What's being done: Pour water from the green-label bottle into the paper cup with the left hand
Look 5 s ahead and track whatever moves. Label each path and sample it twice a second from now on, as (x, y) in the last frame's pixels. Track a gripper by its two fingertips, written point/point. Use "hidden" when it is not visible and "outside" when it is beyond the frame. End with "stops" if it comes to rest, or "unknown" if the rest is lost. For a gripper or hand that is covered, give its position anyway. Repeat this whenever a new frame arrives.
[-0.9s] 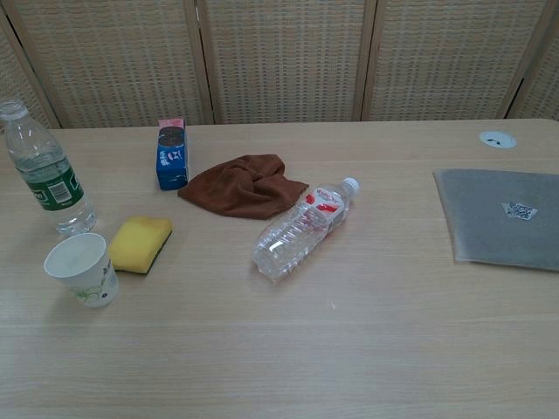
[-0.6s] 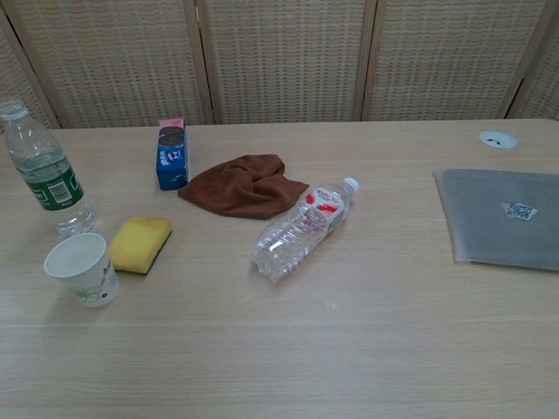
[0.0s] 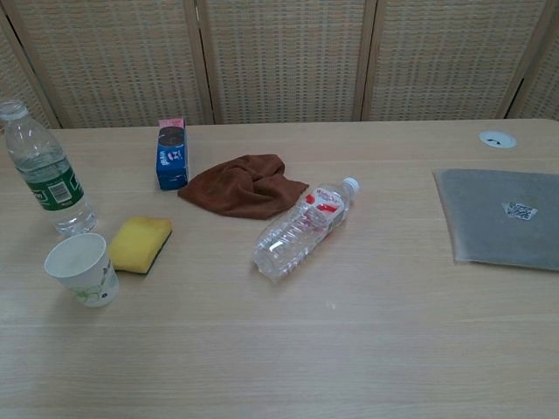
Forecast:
green-label water bottle: (50, 175) (50, 175) (50, 175) (51, 175) (63, 168) (58, 166) (16, 152) (0, 161) (0, 183) (0, 203) (0, 212)
black gripper with gray fingers: outside (3, 180)/(4, 130) (43, 176)/(37, 136) (79, 182)/(66, 141) (86, 173)/(84, 148) (81, 166)/(82, 155) (41, 160)/(48, 143) (10, 177)/(15, 159) (0, 210)/(1, 168) (0, 230)/(0, 172) (0, 240)/(3, 176)

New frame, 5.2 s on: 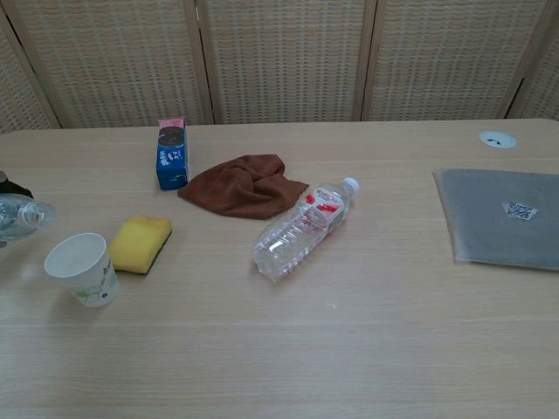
green-label water bottle: (0, 213) (0, 216) (0, 216) (0, 212) (0, 208) (1, 191) (7, 161) (30, 154) (55, 171) (64, 176) (64, 176)
black gripper with gray fingers: (0, 243)/(4, 177) (4, 244)/(14, 180) (7, 244)/(21, 181) (3, 239)/(22, 178) (2, 235)/(19, 174) (2, 216)/(13, 169) (15, 182)/(37, 165) (59, 161)/(63, 147) (81, 176)/(84, 160) (83, 186)/(82, 152) (72, 191)/(63, 149)

